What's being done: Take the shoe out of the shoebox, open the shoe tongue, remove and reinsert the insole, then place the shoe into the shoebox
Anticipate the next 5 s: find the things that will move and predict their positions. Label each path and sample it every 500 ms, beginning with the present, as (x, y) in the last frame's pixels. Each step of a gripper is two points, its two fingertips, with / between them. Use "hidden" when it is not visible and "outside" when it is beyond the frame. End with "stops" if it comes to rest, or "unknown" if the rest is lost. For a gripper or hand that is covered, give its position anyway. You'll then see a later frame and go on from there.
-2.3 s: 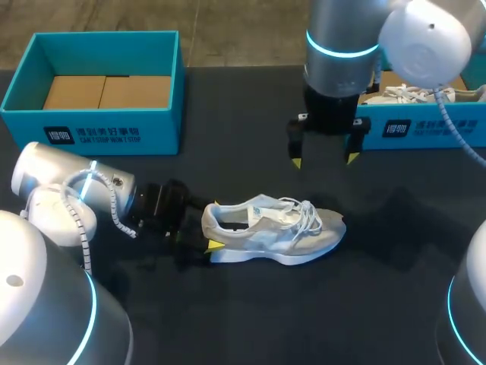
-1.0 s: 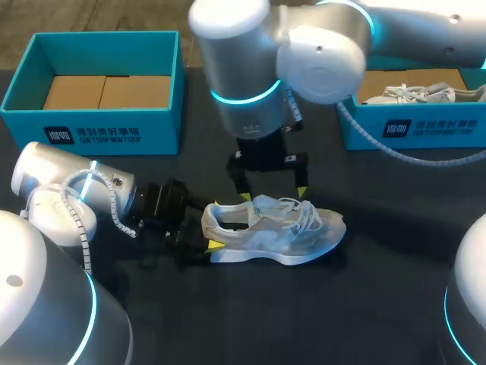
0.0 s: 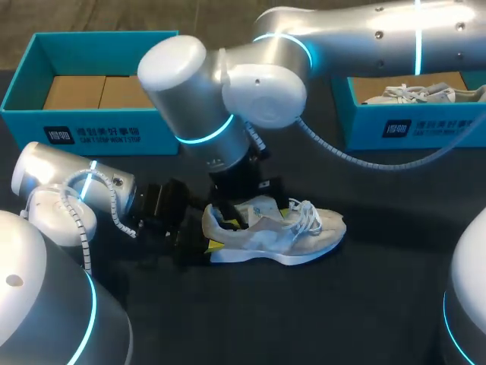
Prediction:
robot's right gripper: (243, 224)/(282, 216) (252, 228)/(290, 219) (271, 221)/(288, 217) (287, 213)/(288, 213) (320, 213)/(321, 213) (332, 222)/(344, 221) (318, 221)/(359, 216) (309, 202)/(350, 187) (282, 182)/(300, 165) (265, 185)/(265, 185) (261, 197)/(261, 197)

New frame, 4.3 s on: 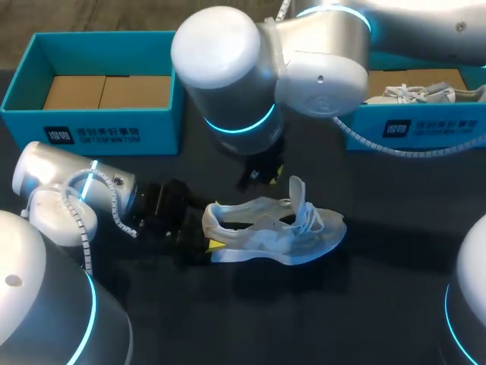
robot's right gripper: (272, 180)/(274, 176) (261, 197)/(261, 197) (261, 197)/(261, 197) (258, 213)/(258, 213) (252, 219)/(252, 219) (260, 224)/(260, 224) (259, 229)/(261, 221) (260, 234)/(261, 223) (260, 234)/(261, 231) (262, 236)/(262, 235) (272, 224)/(272, 224)

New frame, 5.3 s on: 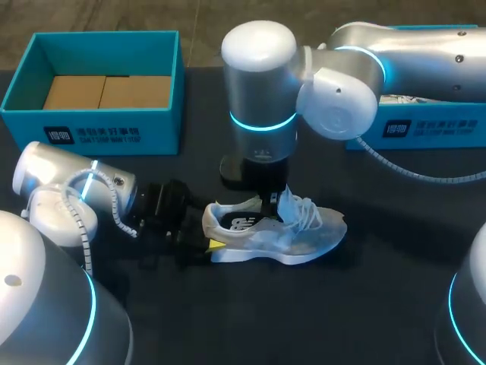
black insole with white logo: (276, 230) (280, 227) (280, 223) (275, 220) (264, 214) (262, 214) (259, 213) (257, 213) (250, 206) (243, 200) (238, 194)
robot's right gripper: (273, 218)/(273, 218) (280, 215)/(280, 215) (281, 212)/(281, 212) (276, 211)/(276, 211) (262, 203)/(262, 203) (253, 207)/(253, 197) (248, 201)/(250, 190) (240, 207)/(242, 198) (234, 205)/(234, 204) (214, 179)/(215, 178) (213, 178)/(213, 177)

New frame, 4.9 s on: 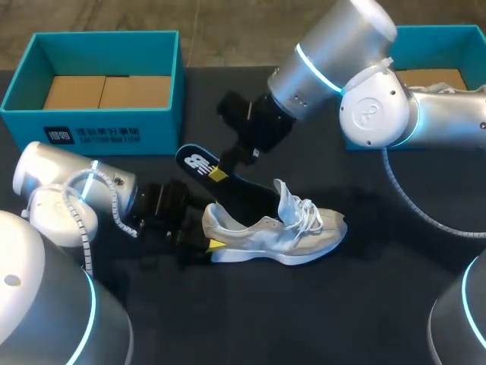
black insole with white logo: (238, 195) (235, 186) (222, 147) (208, 103) (211, 102) (217, 110) (223, 114) (243, 114) (262, 126) (273, 148) (282, 167)
robot's right gripper: (213, 178)/(213, 177) (209, 167)/(209, 167) (198, 127)/(198, 127) (189, 77)/(189, 77) (197, 71)/(197, 71) (210, 78)/(210, 78) (211, 81)/(212, 81) (232, 75)/(232, 75) (252, 87)/(252, 87) (264, 109)/(264, 109) (272, 126)/(272, 126)

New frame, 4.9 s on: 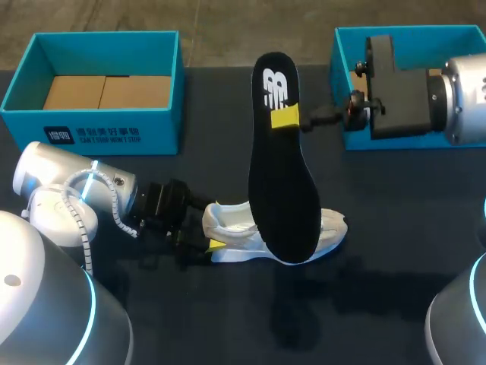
black insole with white logo: (283, 165) (280, 174) stops
robot's left gripper: (227, 218)/(224, 245) (227, 218)/(224, 245) (227, 218)/(224, 245) (225, 216)/(222, 246) (219, 213)/(214, 245) (208, 208)/(200, 239) (208, 204)/(195, 232) (211, 200)/(198, 229) stops
robot's right gripper: (272, 122)/(272, 122) (270, 134)/(271, 134) stops

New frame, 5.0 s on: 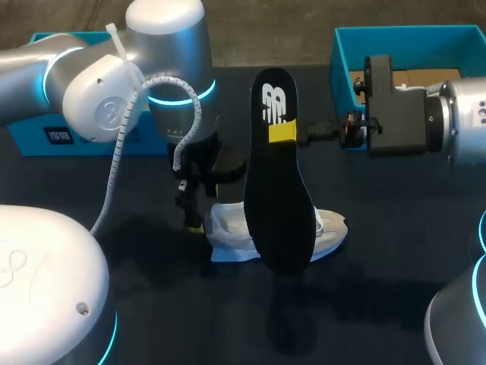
white and beige sneaker: (274, 230) (274, 230) (274, 230) (274, 230) (274, 230) (271, 228) (262, 223) (247, 216) (233, 205) (232, 202) (238, 209)
robot's left gripper: (211, 197)/(199, 230) (217, 186)/(206, 219) (233, 169)/(224, 200) (257, 178)/(251, 207) (271, 191)/(266, 217) (270, 207)/(269, 214) (265, 211)/(264, 212) (253, 202)/(252, 202) (242, 194)/(240, 194) (242, 192)/(240, 192) (256, 203)/(254, 202)

